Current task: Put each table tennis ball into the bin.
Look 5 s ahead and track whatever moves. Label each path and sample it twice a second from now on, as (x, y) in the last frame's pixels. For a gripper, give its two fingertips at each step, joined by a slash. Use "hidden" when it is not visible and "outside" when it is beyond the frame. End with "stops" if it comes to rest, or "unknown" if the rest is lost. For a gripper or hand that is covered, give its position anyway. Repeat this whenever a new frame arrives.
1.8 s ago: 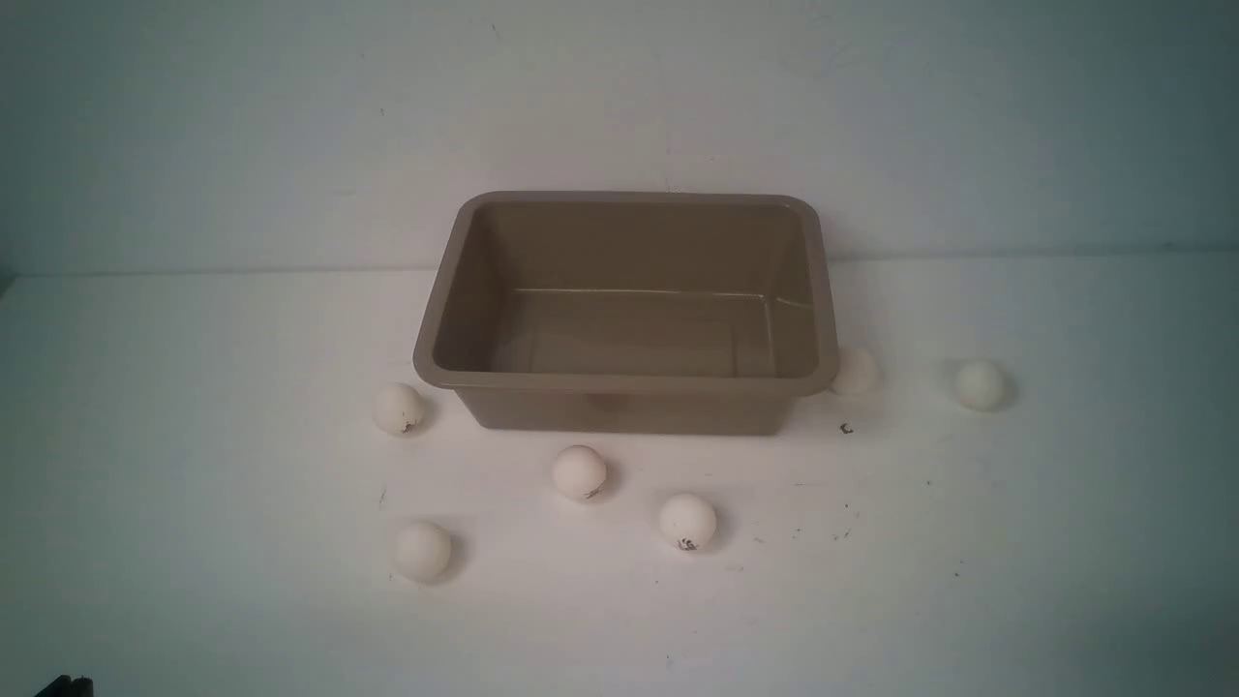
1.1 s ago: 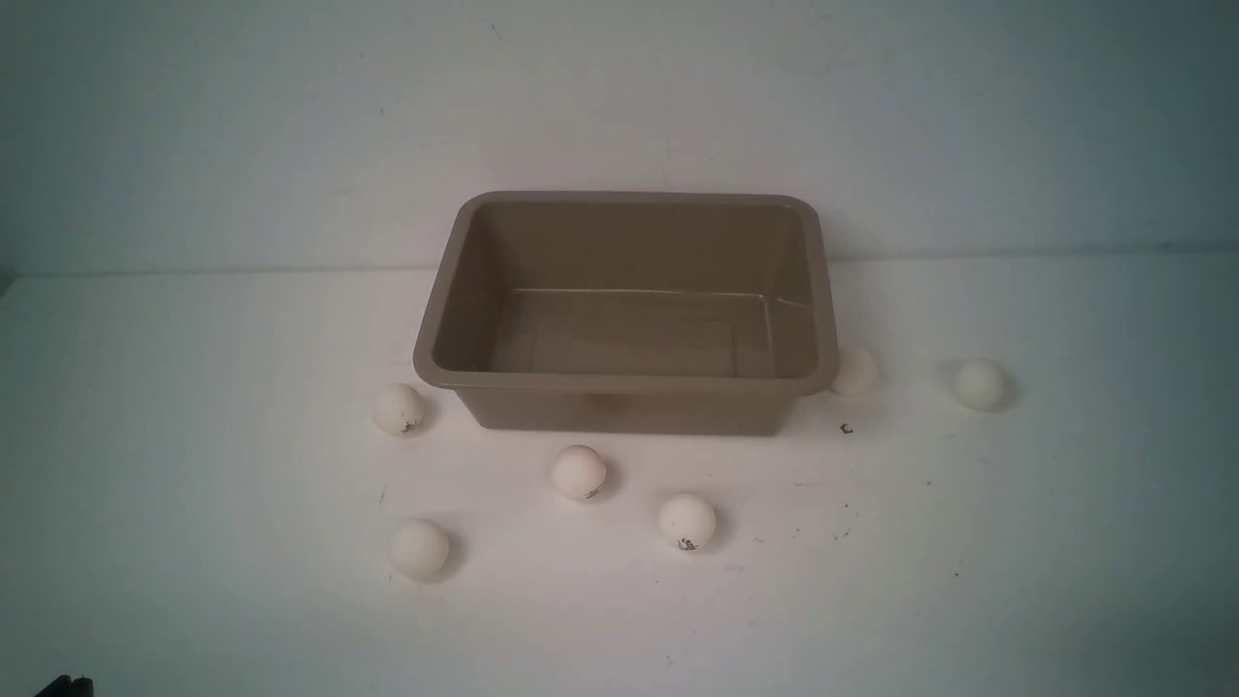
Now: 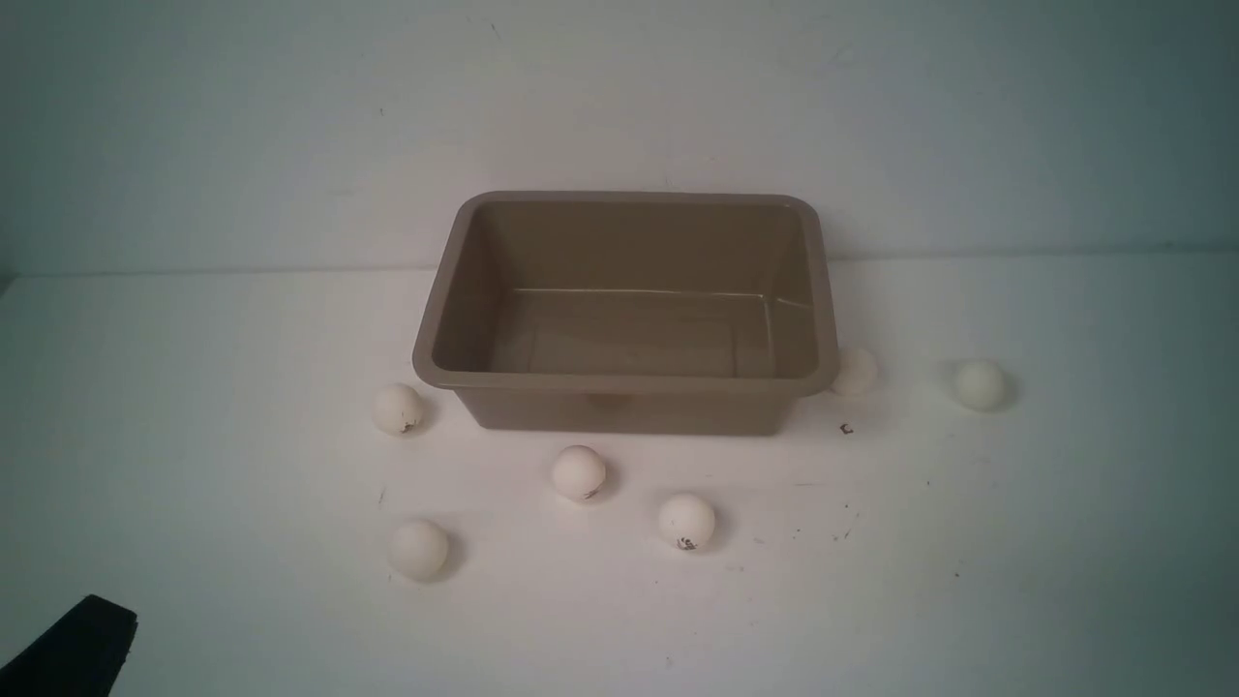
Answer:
white table tennis ball: (416, 550) (413, 547) (412, 545) (412, 544) (409, 543) (405, 543) (404, 547) (405, 556) (399, 479) (420, 349) (489, 351)
robot's left gripper: (101, 613)/(101, 613) (198, 493)/(198, 493) (343, 518)/(343, 518) (375, 491)/(375, 492) (388, 472)/(391, 473) (351, 477)/(422, 503) (371, 522)/(435, 541) (419, 543)/(454, 558) (378, 509)/(416, 527) (402, 258)/(444, 273) (527, 264)/(555, 291)
robot's right gripper: outside outside (1015, 347)/(1017, 347) (1001, 347)/(1002, 346) stops

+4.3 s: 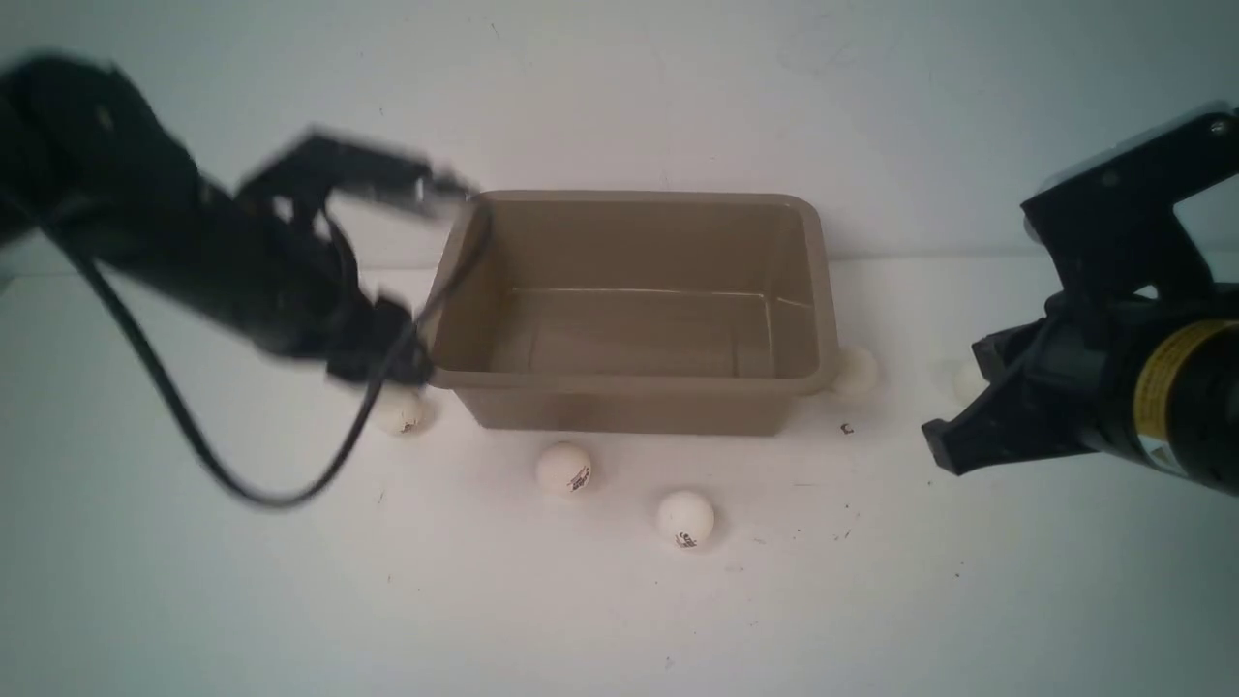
white table tennis ball: (393, 348) (461, 351) (530, 353) (597, 348) (656, 316) (700, 294) (710, 294) (697, 296) (684, 297) stops
white table tennis ball: (397, 409) (397, 409) (397, 409) (397, 409) (397, 409) (397, 409) (397, 409) (397, 409) (419, 351) (456, 255) (521, 259)
robot's left gripper: (383, 353)/(425, 370) (489, 268)/(524, 286) (502, 249)/(541, 303) (250, 223)/(293, 262) (310, 363)/(314, 417) (380, 354)/(387, 410) (399, 336)/(413, 391) (407, 381)/(422, 430) (404, 398)/(418, 426) (411, 216)/(438, 244) (536, 272)/(566, 298)

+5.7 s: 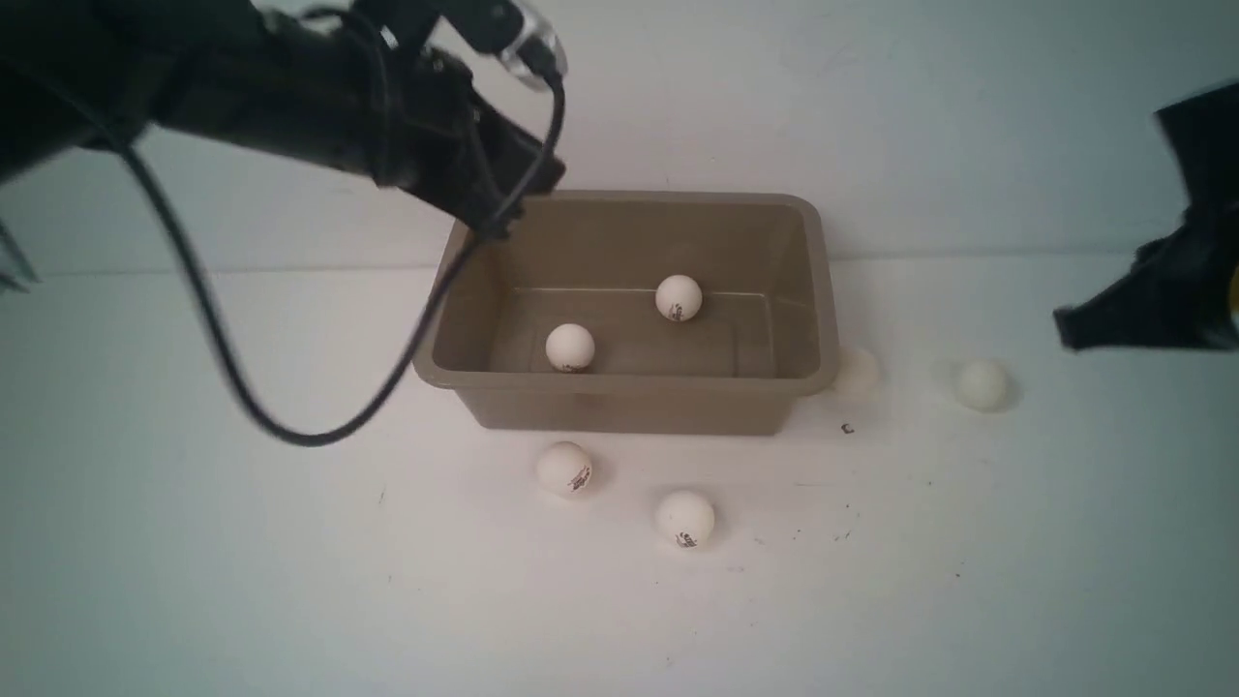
white table tennis ball: (569, 347) (617, 336) (664, 325) (676, 329) (675, 329) (673, 327) (673, 326) (672, 325) (655, 317) (645, 314) (641, 314)
white table tennis ball: (980, 383) (980, 383) (980, 383) (980, 383) (985, 381) (922, 374) (809, 365) (697, 356) (683, 344) (677, 337) (676, 335)
robot's left gripper: (549, 154)/(554, 161) (440, 292)/(440, 293) (351, 448)/(351, 448) (332, 480)/(332, 480) (332, 480)/(332, 481) (333, 486)/(333, 486) (320, 494)/(320, 494) (306, 499)/(306, 499) (297, 500)/(297, 500) (295, 514)/(296, 514) (288, 532)/(288, 532)
robot's right gripper: (1160, 268)/(1161, 268) (1035, 308)/(1043, 306) (957, 339)/(1027, 323) (941, 383)/(1008, 368) (951, 385)/(996, 375) (925, 266)/(972, 253) (693, 313)/(733, 294) (683, 248)/(741, 213) (977, 164)/(1035, 137) (908, 332)/(938, 294) (885, 356)/(913, 314)

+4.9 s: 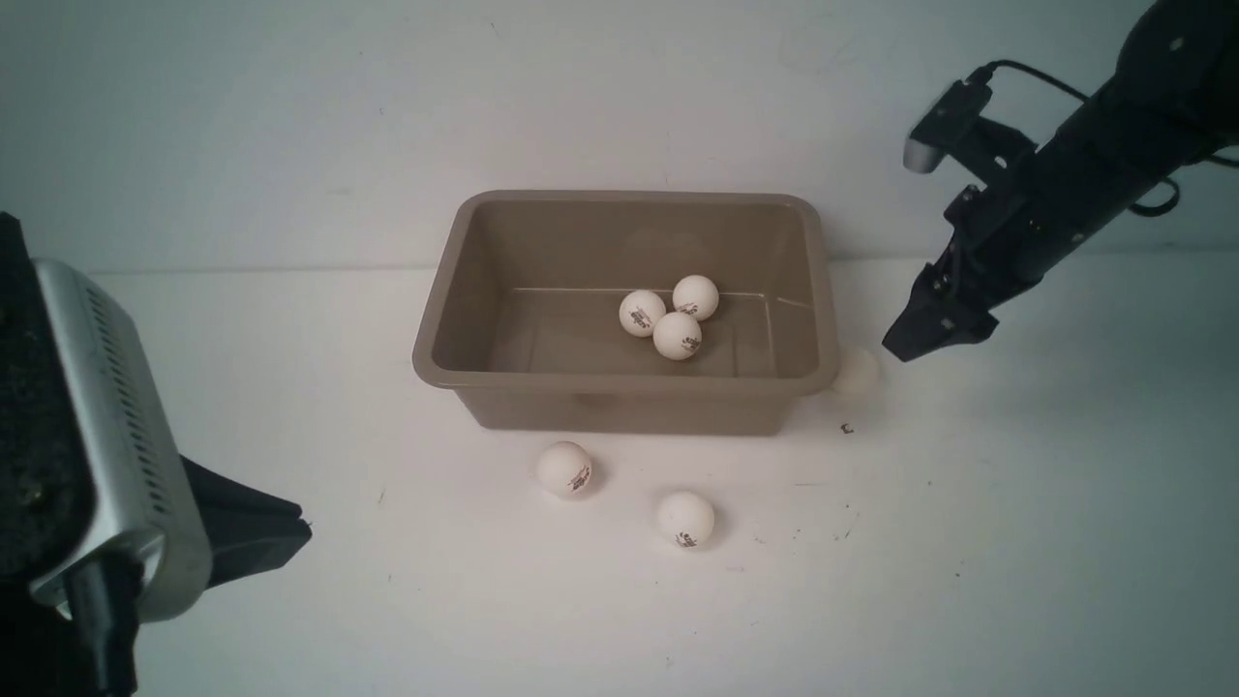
white table tennis ball: (641, 314) (641, 314) (641, 314) (641, 314) (641, 314) (641, 314) (641, 314) (641, 314) (633, 306) (604, 297) (571, 288)
white table tennis ball: (854, 372) (854, 372) (854, 372) (854, 372) (855, 371) (860, 370) hidden hidden (693, 379) hidden hidden
robot's left gripper: (288, 532)/(288, 532) (288, 533)/(288, 534) (289, 533)/(289, 534) (289, 533)/(289, 534) (289, 533)/(289, 534) (289, 533)/(289, 533) (289, 533)/(289, 533) (289, 517)/(289, 517) (291, 538)/(291, 538) (290, 553)/(290, 553) (301, 575)/(301, 575)
robot's right gripper: (891, 348)/(919, 305) (867, 366)/(896, 321) (838, 379)/(868, 334) (837, 362)/(869, 317) (835, 391)/(864, 353) (837, 395)/(859, 366) (926, 319)/(952, 288) (679, 300)/(712, 268) (668, 291)/(714, 263) (710, 240)/(769, 209) (704, 478)/(755, 438)

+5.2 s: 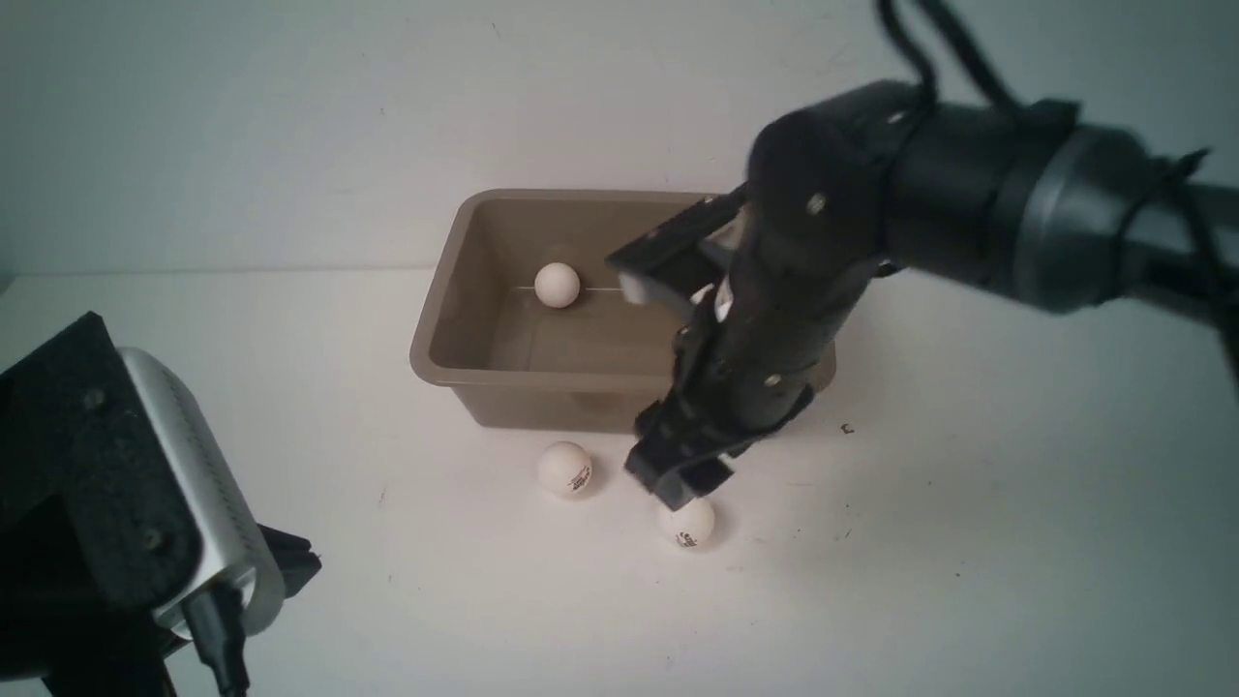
white table tennis ball: (558, 285) (581, 288) (605, 292) (629, 296) stops
white table tennis ball: hidden hidden hidden hidden hidden (703, 329) (733, 324) (749, 327) (744, 339) stops
white table tennis ball: hidden hidden hidden (619, 376) (651, 384) (670, 389) stops
white table tennis ball: (563, 469) (563, 469) (563, 469) (563, 469) (563, 469) (563, 469) (563, 469) (563, 469) (563, 469) (576, 466) (588, 462)
robot's left gripper: (301, 567)/(301, 567) (301, 567)/(302, 567) (301, 567)/(302, 567) (301, 567)/(302, 567) (301, 530)/(301, 530) (409, 470)/(414, 474) (446, 454)/(497, 485) (493, 453)/(548, 479) (543, 474)/(597, 505) (543, 475)/(597, 506) (553, 472)/(602, 500)
robot's right gripper: (667, 497)/(716, 452) (654, 521)/(700, 475) (665, 529)/(710, 486) (666, 536)/(702, 501) (572, 330)/(610, 289) (677, 249)/(716, 220) (655, 239)/(706, 208) (656, 242)/(707, 211) (661, 255)/(711, 223) stops

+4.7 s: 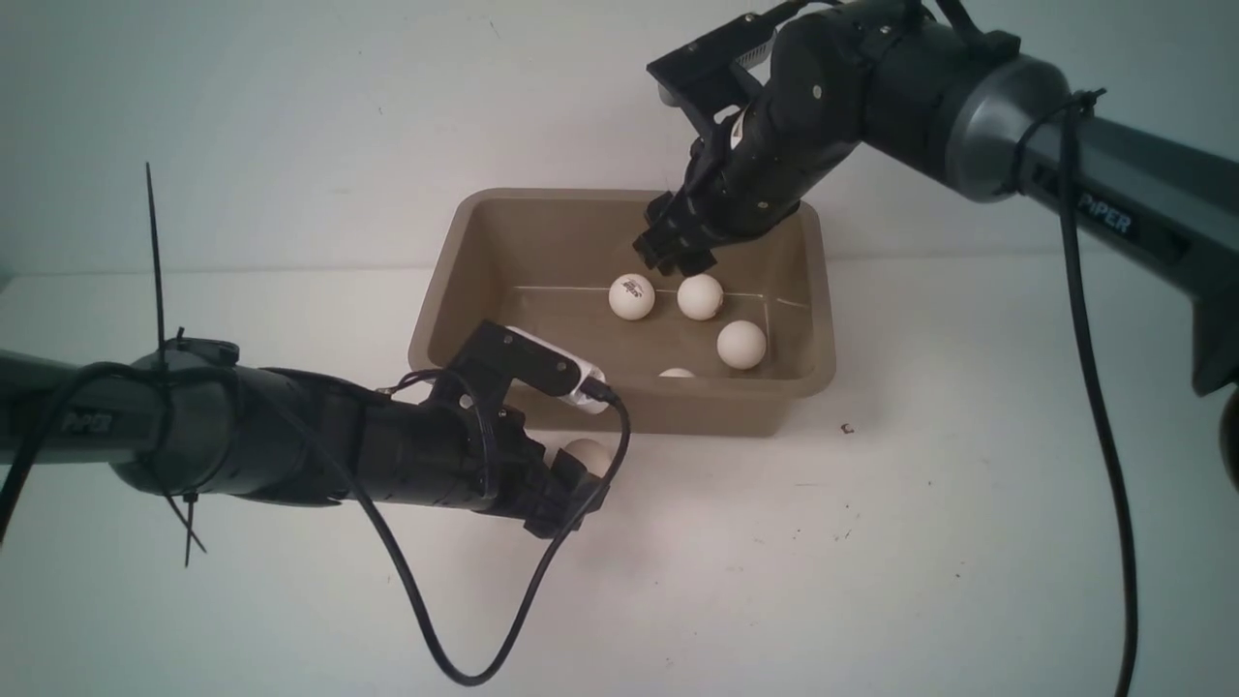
white table tennis ball: (585, 465) (591, 461) (591, 458) (589, 453) hidden hidden (523, 230) (552, 259) (569, 292) (585, 350) (594, 350)
robot's left gripper: (548, 464)/(601, 495) (557, 473)/(604, 500) (565, 456)/(612, 483) (577, 446)/(620, 468) (586, 453)/(621, 467) (553, 450)/(591, 468) (524, 210)/(568, 228) (544, 239)/(585, 257) (569, 279)/(606, 300) (563, 267)/(619, 297) (502, 15)/(503, 16)
robot's right gripper: (662, 257)/(712, 226) (662, 257)/(712, 226) (663, 259)/(713, 228) (663, 260)/(713, 228) (664, 259)/(714, 228) (666, 259)/(716, 227) (795, 189)/(806, 179) (932, 2)/(933, 2) outside outside outside

